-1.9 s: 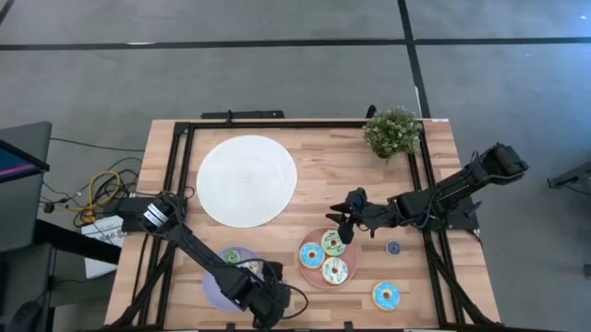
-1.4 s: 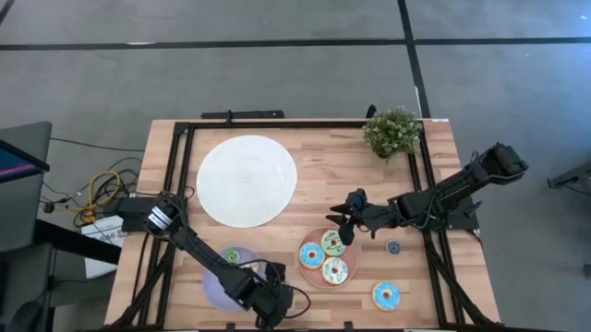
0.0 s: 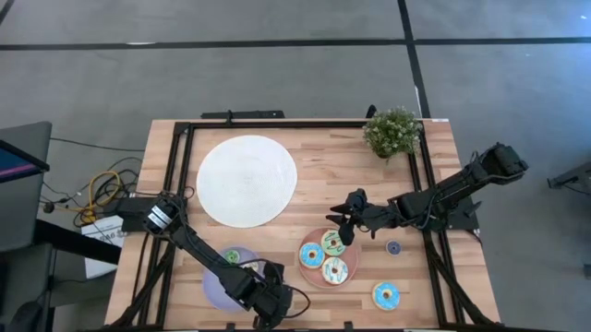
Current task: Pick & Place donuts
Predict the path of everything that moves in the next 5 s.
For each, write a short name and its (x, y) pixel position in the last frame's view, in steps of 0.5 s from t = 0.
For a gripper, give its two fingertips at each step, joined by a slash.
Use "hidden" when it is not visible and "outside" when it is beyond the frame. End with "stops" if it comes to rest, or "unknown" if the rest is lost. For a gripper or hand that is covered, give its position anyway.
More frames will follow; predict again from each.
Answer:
robot's left gripper: (284, 291)/(280, 309) (285, 290)/(281, 308) (285, 291)/(281, 309) (284, 293)/(281, 307) (290, 285)/(288, 299) (253, 254)/(254, 268) (217, 261)/(221, 273) (217, 265)/(222, 277) (215, 264)/(222, 280) (244, 248)/(250, 265) (283, 244)/(283, 249)

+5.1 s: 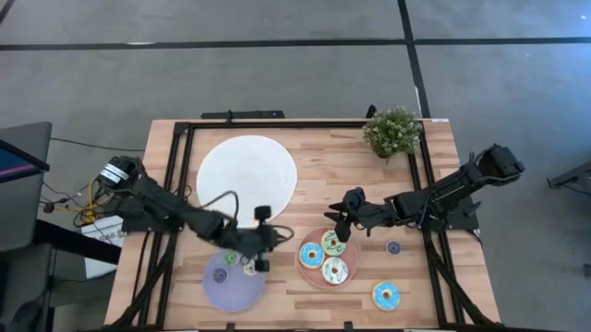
robot's left gripper: (287, 238)/(287, 240) (297, 227)/(297, 227) (291, 210)/(291, 210) (255, 203)/(255, 203) (246, 201)/(246, 201) stops
robot's right gripper: (325, 214)/(328, 208) (325, 214)/(328, 208) (323, 212)/(327, 206) (322, 212)/(326, 206) (347, 212)/(351, 210) (374, 217)/(379, 215) (384, 215)/(390, 214) (387, 217)/(392, 216) (380, 218)/(393, 216) (380, 216)/(395, 216) (379, 212)/(394, 212)

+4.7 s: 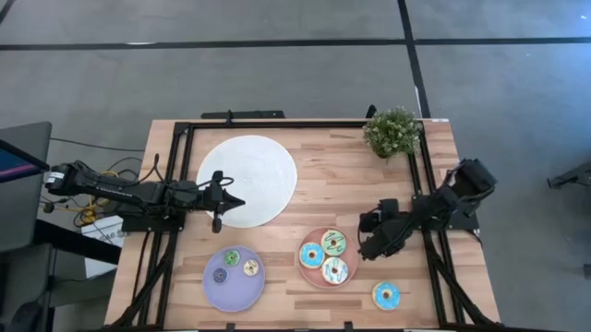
small teal donut: hidden hidden hidden (314, 229) (290, 248) (253, 276) (233, 283) stops
robot's right gripper: (380, 215)/(394, 214) (378, 213)/(393, 213) (380, 214)/(391, 214) (338, 220)/(346, 213) (289, 254)/(291, 242) (250, 290)/(250, 277) (235, 293)/(234, 281) (235, 289)/(234, 273) (243, 282)/(242, 265) (286, 265)/(288, 248) (318, 262)/(324, 246)

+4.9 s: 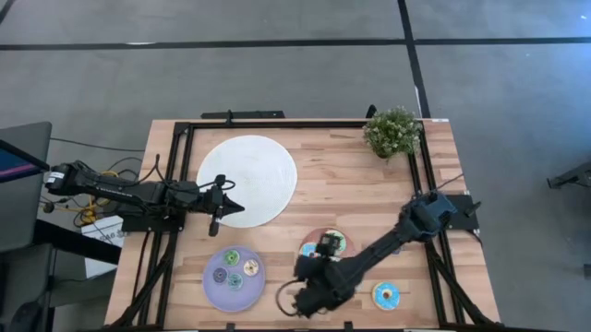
small purple donut: (393, 247) hidden hidden hidden hidden hidden hidden hidden hidden hidden (254, 287)
robot's right gripper: (312, 266)/(317, 250) (347, 257)/(358, 244) (378, 265)/(389, 257) (388, 266)/(402, 259) (388, 262)/(402, 257) (387, 251)/(400, 248) (386, 251)/(400, 247) (385, 251)/(399, 247) (384, 252)/(395, 248) (334, 255)/(341, 246) (269, 286)/(271, 272)

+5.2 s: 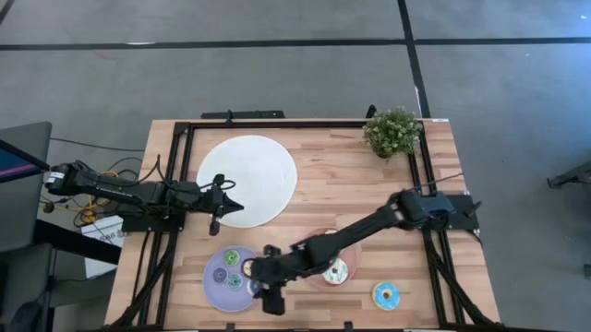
robot's right gripper: (257, 298)/(258, 283) (252, 299)/(253, 286) (251, 297)/(251, 284) (249, 294)/(250, 279) (255, 287)/(258, 271) (300, 273)/(304, 256) (335, 278)/(344, 263) (379, 277)/(389, 267) (389, 295)/(401, 286) stops

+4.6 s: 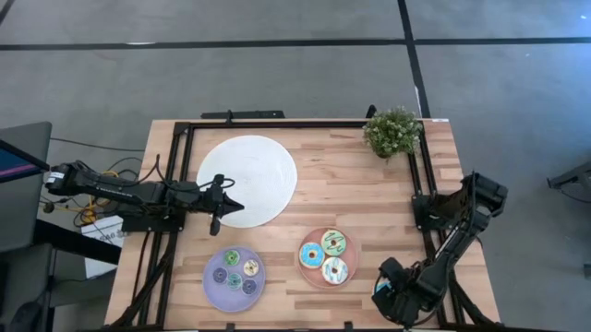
large blue donut: (386, 295) (386, 294) (386, 293) (374, 284) (358, 273) (345, 264) (331, 255) stops
robot's left gripper: (245, 207)/(245, 207) (245, 207)/(245, 207) (245, 207)/(245, 207) (245, 207)/(245, 207) (245, 207)/(245, 207) (245, 207)/(245, 207) (245, 207)/(245, 207) (245, 207)/(245, 207) (246, 203)/(246, 203) (241, 198)/(241, 198) (230, 195)/(230, 195)
robot's right gripper: (388, 292)/(398, 284) (385, 295)/(396, 286) (386, 293)/(396, 285) (386, 291)/(393, 285) (351, 267)/(356, 260) (326, 253)/(331, 246) (331, 253)/(338, 243) (336, 251)/(344, 238) (345, 250)/(348, 243) (363, 229)/(363, 228) (369, 211)/(369, 211)

